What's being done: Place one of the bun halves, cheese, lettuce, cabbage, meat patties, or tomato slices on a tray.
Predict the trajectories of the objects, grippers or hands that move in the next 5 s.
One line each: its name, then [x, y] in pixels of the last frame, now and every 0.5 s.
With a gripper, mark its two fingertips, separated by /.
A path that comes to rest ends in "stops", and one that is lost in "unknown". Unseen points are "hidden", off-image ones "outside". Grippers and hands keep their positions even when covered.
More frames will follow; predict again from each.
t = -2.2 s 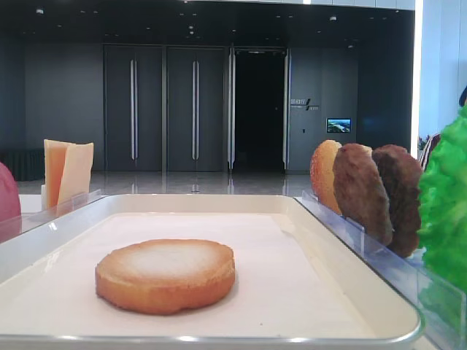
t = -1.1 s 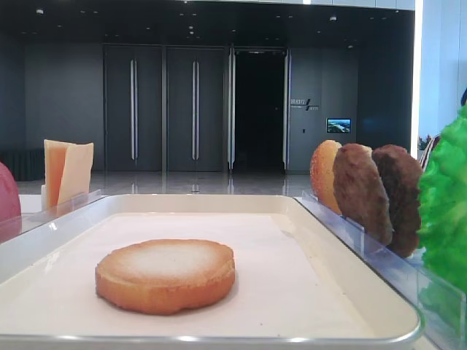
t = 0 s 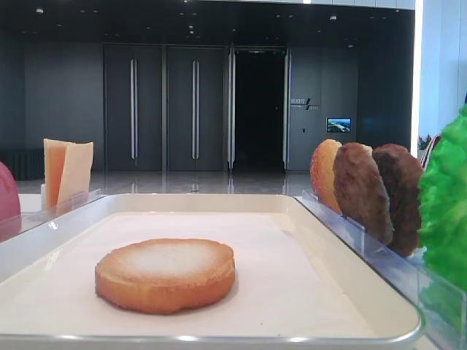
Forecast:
green lettuce leaf: [463, 204] [463, 204] [463, 204] [463, 204] [463, 204] [463, 203] [457, 166] [449, 108] [321, 92] [177, 82] [118, 104]
robot's right gripper: outside outside outside outside [462, 68]/outside outside outside outside outside outside [88, 28]/[92, 34]

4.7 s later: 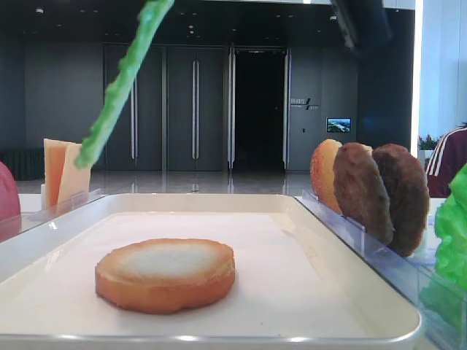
green lettuce leaf: [125, 78] [115, 118] [104, 159] [111, 178] [125, 190] [134, 189] [132, 189] [130, 215] [136, 235] [145, 244] [154, 254]
robot's right gripper: outside [78, 42]/[82, 49] [102, 74]/[105, 80] [104, 101]/[108, 106] [118, 115]/[121, 119] [136, 118]/[139, 122] [127, 113]/[130, 118] [131, 135]/[134, 139] [148, 161]/[158, 174] [178, 100]/[232, 151] [301, 58]/[353, 94]

